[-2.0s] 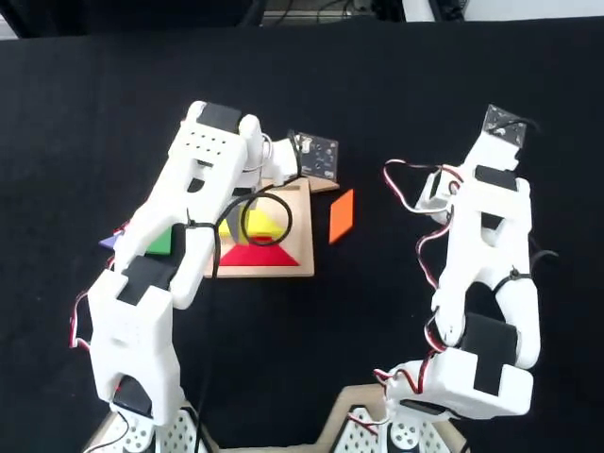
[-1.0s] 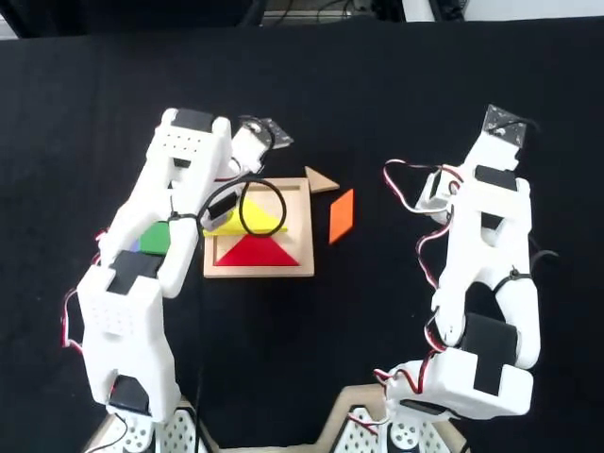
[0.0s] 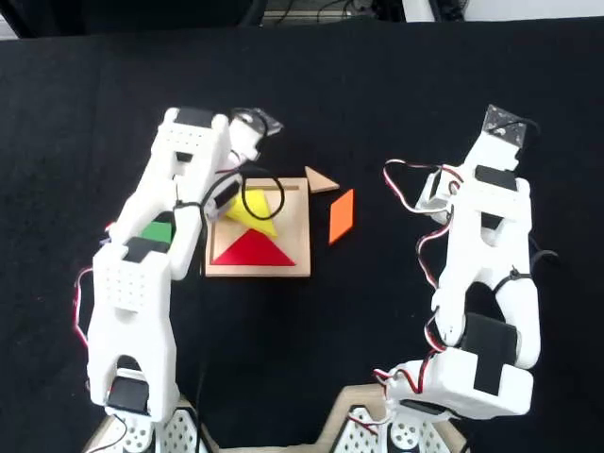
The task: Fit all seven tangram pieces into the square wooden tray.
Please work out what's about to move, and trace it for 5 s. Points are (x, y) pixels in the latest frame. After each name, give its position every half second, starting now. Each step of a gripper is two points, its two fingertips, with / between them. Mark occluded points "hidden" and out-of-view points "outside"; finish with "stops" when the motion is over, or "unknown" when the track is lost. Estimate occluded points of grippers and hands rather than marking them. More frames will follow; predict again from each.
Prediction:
yellow triangle: (250, 210) (252, 210) (255, 210) (257, 209) (258, 206) (257, 206) (256, 205) (255, 205) (253, 202) (253, 200) (253, 180)
red triangle: (253, 253) (254, 253) (254, 253) (255, 253) (255, 253) (255, 253) (254, 252) (253, 250) (248, 243) (247, 240) (250, 222)
square wooden tray: (257, 227) (257, 227) (257, 227) (257, 227) (257, 227) (257, 227) (256, 227) (255, 226) (252, 220) (250, 217) (252, 200)
left gripper: (215, 219)/(236, 196) (235, 220)/(237, 198) (255, 220)/(239, 200) (271, 218)/(240, 204) (273, 202)/(240, 212) (273, 202)/(240, 216) (274, 207)/(240, 217) (275, 211)/(241, 217) (273, 214)/(238, 211) (272, 213)/(237, 208) (271, 193)/(237, 189)

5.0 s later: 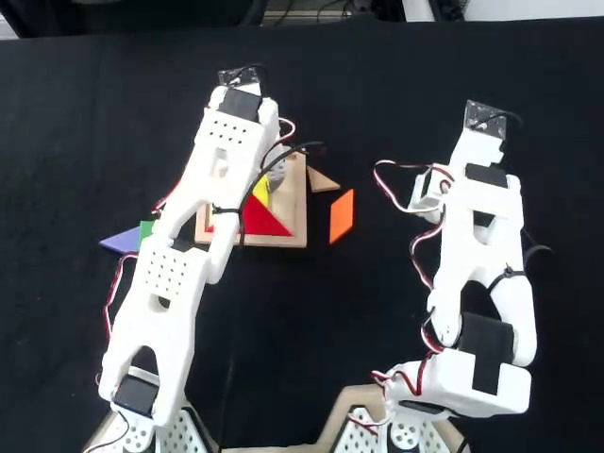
yellow triangle: (253, 180) (263, 212) (259, 218) (265, 223) (265, 223) (265, 223) (265, 223) (265, 223) (265, 224) (264, 224) (258, 219)
red triangle: (250, 222) (256, 254) (250, 261) stops
square wooden tray: (252, 200) (261, 230) (253, 238) (251, 240) stops
left gripper: (271, 193)/(237, 189) (282, 226)/(248, 215) (269, 231)/(242, 217) (247, 223)/(236, 217) (235, 218)/(224, 208) (145, 179)/(138, 154) (117, 241)/(110, 219) (122, 266)/(114, 246) (130, 276)/(122, 256) (136, 283)/(128, 264) (136, 283)/(128, 264)
right gripper: (433, 219)/(446, 217) (433, 219)/(446, 217) (420, 237)/(433, 234) (362, 295)/(375, 288) (373, 296)/(386, 290) (358, 259)/(373, 251) (291, 228)/(308, 219) (266, 227)/(287, 213) (254, 231)/(279, 212) (244, 234)/(273, 211) (244, 229)/(268, 207)

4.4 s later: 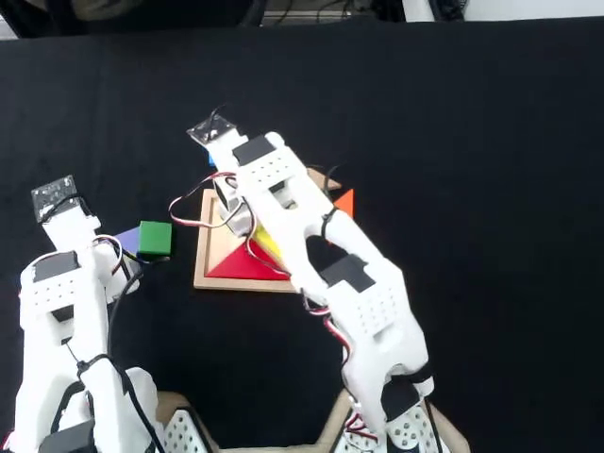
yellow triangle: (265, 225) (259, 220) (253, 216) (247, 211) (245, 210) (245, 211) (250, 216) (259, 218) (267, 222) stops
right gripper: (244, 235)/(274, 211) (244, 230)/(269, 207) (243, 225)/(265, 203) (243, 220)/(261, 199) (241, 217)/(261, 198) (235, 221)/(260, 201) (230, 229)/(262, 203) (236, 234)/(270, 204) (250, 230)/(278, 205) (257, 226)/(281, 206) (250, 225)/(277, 205)

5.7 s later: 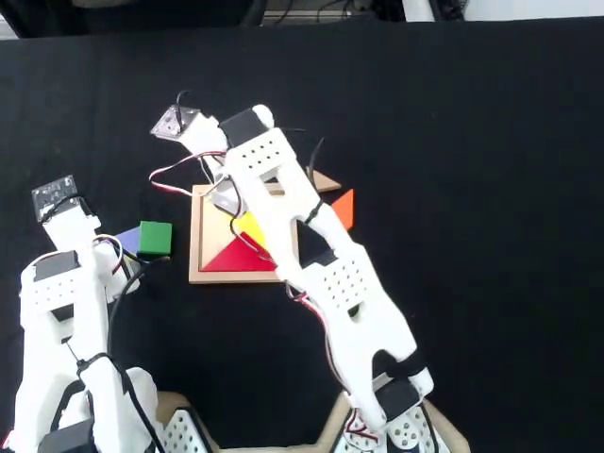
yellow triangle: (264, 223) (267, 221) (270, 219) (272, 217) (270, 218) (267, 218) (262, 221) (259, 225) (258, 225) (253, 228) (243, 238)
red triangle: (243, 258) (243, 258) (243, 258) (243, 258) (243, 258) (242, 259) (239, 262) (239, 262) (239, 262) (239, 265) (231, 275)
square wooden tray: (244, 233) (244, 233) (244, 233) (244, 233) (244, 233) (243, 235) (241, 237) (241, 239) (241, 239) (240, 241) (232, 250)
green square: (155, 238) (155, 238) (155, 238) (155, 238) (155, 238) (155, 238) (155, 238) (155, 238) (155, 238) (155, 238) (145, 246)
right gripper: (241, 217)/(272, 198) (246, 224)/(277, 202) (251, 232)/(281, 206) (256, 239)/(285, 209) (257, 240)/(283, 209) (252, 240)/(280, 209) (247, 242)/(275, 210) (244, 241)/(273, 210) (244, 241)/(272, 210) (241, 241)/(268, 213) (238, 232)/(267, 206)

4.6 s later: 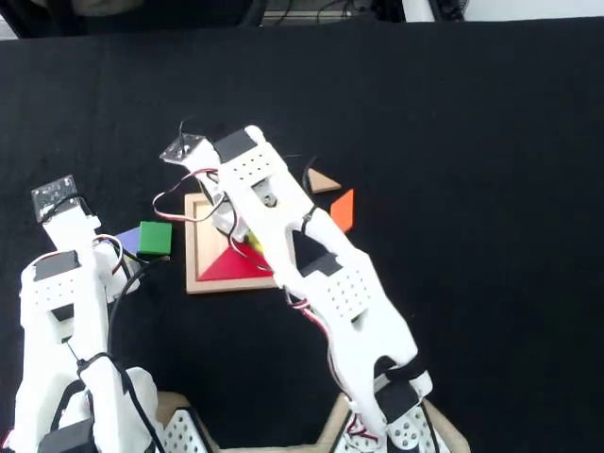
yellow triangle: (252, 228) (241, 240) (231, 252) (226, 257) (226, 257) (226, 257) (225, 254) (227, 248) stops
red triangle: (239, 265) (229, 277) (220, 290) (216, 294) stops
square wooden tray: (240, 242) (231, 253) (222, 264) (218, 268) stops
green square: (155, 238) (143, 248) (130, 258) (126, 262) stops
left gripper: (136, 283)/(128, 264) (135, 283)/(128, 264) (135, 283)/(128, 264) (121, 282)/(112, 264) (113, 280)/(103, 263) stops
right gripper: (241, 242)/(267, 213) (237, 230)/(267, 205) (234, 219)/(266, 196) (232, 235)/(265, 212) (219, 261)/(253, 234) (210, 271)/(243, 241) (203, 279)/(239, 242) (205, 273)/(240, 237) (206, 269)/(240, 233) (203, 266)/(238, 230) (211, 266)/(240, 232)

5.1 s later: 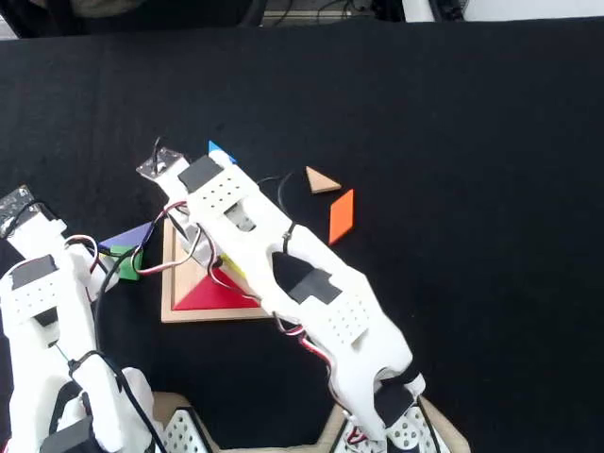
yellow triangle: (227, 247) (234, 252) (230, 250) (227, 249) (220, 248) (202, 250) (185, 252) (181, 253) (181, 253) (179, 255) (168, 242)
red triangle: (216, 294) (216, 294) (216, 294) (215, 294) (213, 295) (204, 297) (195, 300) (193, 300) (193, 300) (193, 301) (183, 283)
square wooden tray: (218, 268) (218, 268) (218, 268) (217, 268) (215, 269) (203, 272) (191, 276) (189, 277) (189, 277) (188, 277) (180, 266)
green square: (126, 262) (126, 262) (126, 262) (126, 262) (123, 264) (113, 270) (103, 276) stops
purple triangle: (131, 237) (131, 237) (131, 237) (131, 237) (129, 237) (119, 238) (110, 239) (107, 241) (106, 243) (105, 243) (96, 241)
left gripper: (113, 279)/(104, 262) (114, 279)/(105, 262) (114, 279)/(105, 262) (114, 279)/(105, 262) (112, 280)/(103, 262) (103, 280)/(95, 262) (94, 281)/(87, 262) (68, 297)/(58, 278) (44, 313)/(31, 293) stops
right gripper: (214, 266)/(242, 233) (219, 260)/(247, 234) (216, 259)/(243, 232) (212, 258)/(239, 231) (207, 258)/(233, 230) (195, 264)/(217, 235) (183, 271)/(201, 240) (175, 279)/(198, 244) (170, 286)/(198, 248) (175, 281)/(198, 244) (170, 260)/(189, 229)

